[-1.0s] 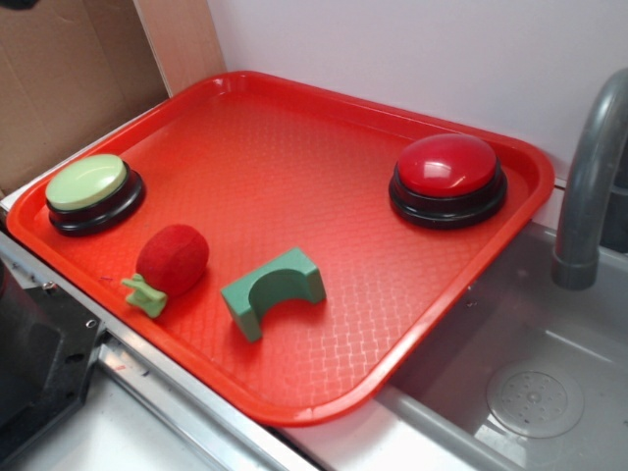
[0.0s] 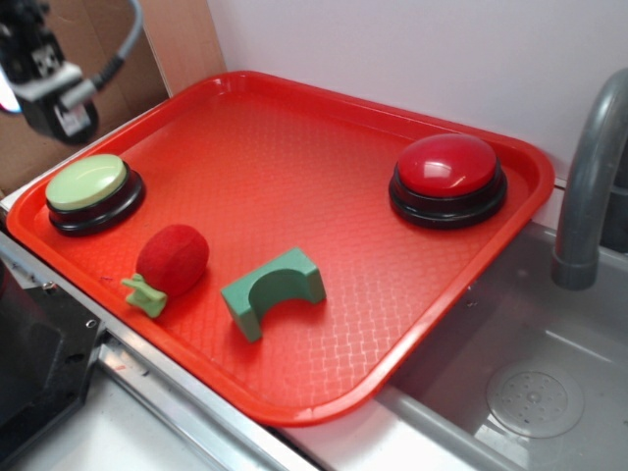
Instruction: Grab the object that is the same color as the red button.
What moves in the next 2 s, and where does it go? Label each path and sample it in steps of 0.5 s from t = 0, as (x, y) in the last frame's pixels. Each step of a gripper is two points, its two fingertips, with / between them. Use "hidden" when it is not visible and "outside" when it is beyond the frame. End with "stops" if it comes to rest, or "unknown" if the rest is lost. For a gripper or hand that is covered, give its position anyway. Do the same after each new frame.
red plush strawberry: (169, 267) (169, 267) (169, 267) (154, 249) (138, 231)
robot's right gripper: (26, 104)/(77, 125) (82, 178)/(133, 199) (142, 251)/(198, 269) (166, 276)/(216, 288) (135, 235)/(175, 246)

